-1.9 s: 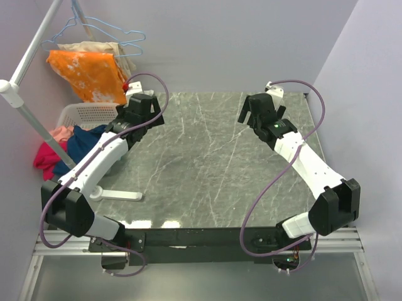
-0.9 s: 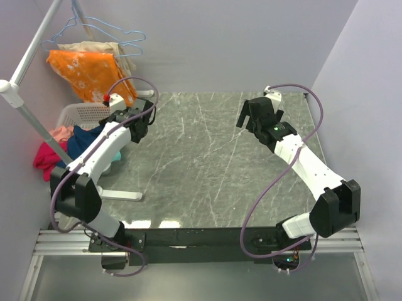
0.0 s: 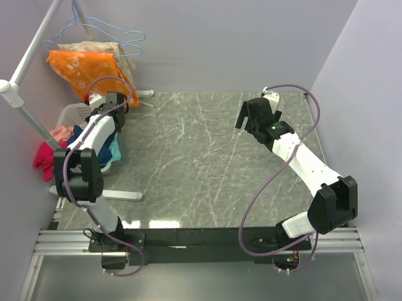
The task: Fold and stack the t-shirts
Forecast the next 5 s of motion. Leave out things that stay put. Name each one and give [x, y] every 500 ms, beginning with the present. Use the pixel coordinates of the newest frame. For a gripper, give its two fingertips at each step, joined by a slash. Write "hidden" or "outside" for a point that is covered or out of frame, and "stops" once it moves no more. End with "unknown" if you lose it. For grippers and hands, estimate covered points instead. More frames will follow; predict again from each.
dark blue printed t-shirt: [87, 149] [87, 147] [121, 138] [154, 129] [193, 124] [221, 134] [190, 157] [176, 167] [176, 167] [176, 166] [180, 163]
robot's left gripper: [100, 137]/[109, 131] [106, 130]/[106, 130] [121, 84]/[121, 84] [180, 84]/[180, 84] [222, 76]/[222, 76] [227, 58]/[227, 58] [165, 84]/[165, 84] [163, 137]/[163, 137] [157, 138]/[157, 138] stops
robot's right gripper: [243, 122]/[263, 128] [243, 123]/[263, 129] [254, 112]/[273, 122] [272, 102]/[289, 114] [271, 107]/[288, 120] [273, 107]/[290, 120] [267, 113]/[283, 125] [226, 136]/[242, 140] [209, 155]/[225, 156] [205, 153]/[215, 154] [216, 147]/[216, 147]

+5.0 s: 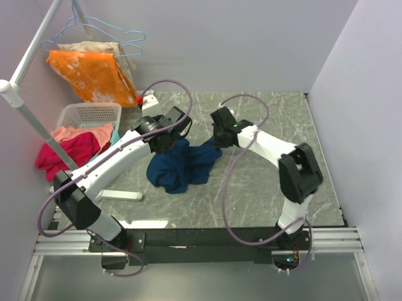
dark blue printed t-shirt: [181, 163] [203, 141] [206, 127] [201, 123] [203, 154] [204, 163] [203, 157] stops
robot's left gripper: [155, 136]/[155, 136] [143, 116]/[143, 116] [128, 100]/[128, 100] [101, 97]/[101, 97] [142, 98]/[142, 98] [155, 134]/[155, 134] [163, 114]/[163, 114] [152, 117]/[167, 111] [150, 132]/[159, 129] [159, 160]/[166, 158] [160, 154]/[168, 152]
robot's right gripper: [217, 145]/[217, 145] [272, 115]/[272, 115] [296, 105]/[296, 105] [315, 108]/[315, 108] [294, 123]/[294, 123] [279, 136]/[279, 136] [276, 125]/[276, 125] [274, 113]/[281, 120] [272, 120]/[280, 127] [261, 132]/[269, 139] [258, 133]/[267, 139]

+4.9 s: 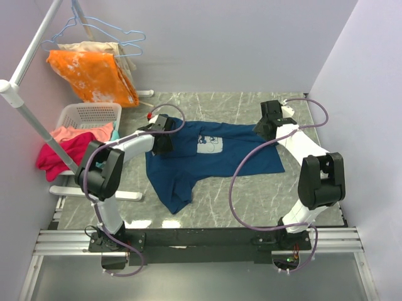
robot's left gripper: [161, 153]/[168, 151] [158, 155]/[166, 153] [160, 156]/[165, 155] [159, 156]/[164, 154] [160, 158]/[165, 157] [161, 157]/[164, 156] [161, 157]/[163, 157] [162, 156]/[162, 156] [155, 130]/[155, 130] [152, 133]/[152, 133] [151, 134]/[151, 134]
robot's right gripper: [258, 133]/[267, 139] [258, 133]/[267, 139] [258, 133]/[267, 139] [259, 133]/[267, 140] [259, 134]/[267, 140] [259, 134]/[267, 140] [259, 135]/[267, 141] [260, 135]/[268, 141] [272, 134]/[282, 143] [278, 139]/[285, 145] [272, 141]/[277, 145]

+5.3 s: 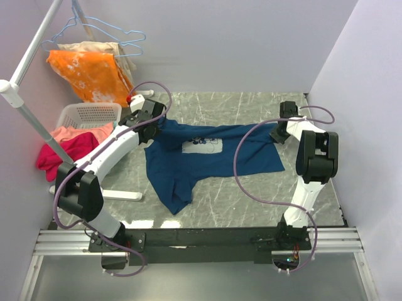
dark blue printed t-shirt: [203, 156] [203, 156] [203, 156] [203, 157] [203, 157] [203, 157] [204, 155] [207, 140] [213, 117] [209, 98] [211, 108]
robot's left gripper: [150, 134]/[150, 134] [147, 133]/[147, 133] [143, 127]/[143, 127] [143, 127]/[143, 127] [142, 127]/[142, 127] [142, 127]/[142, 127] [141, 119]/[141, 119] [132, 83]/[132, 83] [120, 49]/[120, 49] [94, 6]/[94, 6] [35, 11]/[35, 11]
robot's right gripper: [274, 141]/[274, 141] [278, 141]/[278, 141] [282, 136]/[282, 136] [280, 136]/[283, 139] [277, 139]/[280, 142] [276, 143]/[276, 143] [282, 128]/[282, 128] [301, 97]/[301, 97] [329, 68]/[329, 68] [340, 68]/[340, 68] [356, 76]/[356, 76]

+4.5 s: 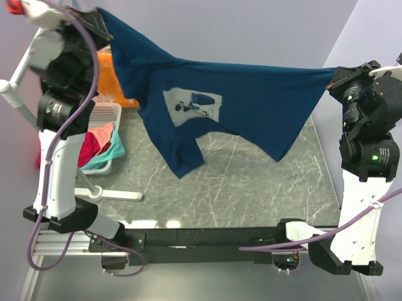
dark blue printed t-shirt: [209, 97] [211, 107] [212, 117] [211, 98] [211, 111] [212, 139] [208, 167] [222, 154] stops
robot's left gripper: [97, 9]/[97, 9] [40, 10]/[40, 10] [73, 1]/[73, 1] [100, 10]/[100, 10] [42, 17]/[42, 17] [63, 13]/[63, 13] [164, 91]/[164, 91] [158, 95]/[175, 90] [158, 93]/[177, 88] [166, 155]/[185, 153] [173, 156]/[192, 152]
robot's right gripper: [340, 67]/[340, 67] [354, 76]/[354, 76] [354, 60]/[354, 60] [345, 60]/[345, 60] [371, 82]/[371, 82] [374, 73]/[374, 73] [292, 119]/[292, 119] [280, 89]/[289, 100] [274, 98]/[285, 108] [256, 142]/[269, 150] [256, 153]/[269, 161]

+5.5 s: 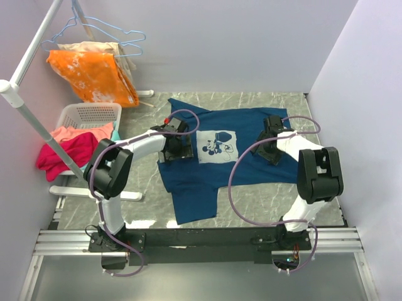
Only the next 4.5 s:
dark blue printed t-shirt: [222, 154] [220, 155] [219, 155] [219, 155] [219, 155] [219, 156] [217, 161] [215, 164] stops
robot's left gripper: [170, 163]/[189, 160] [164, 167]/[183, 164] [163, 162]/[182, 159] [175, 176]/[196, 177] [177, 188]/[197, 191] [174, 204]/[195, 208] [172, 216]/[193, 220] [152, 220]/[174, 223] [161, 181]/[183, 178] [165, 126]/[182, 120]
robot's right gripper: [255, 155]/[268, 163] [257, 153]/[270, 161] [263, 148]/[276, 156] [259, 164]/[273, 172] [255, 167]/[268, 174] [254, 170]/[267, 176] [251, 174]/[264, 179] [255, 187]/[265, 192] [255, 155]/[267, 162] [251, 124]/[263, 132]

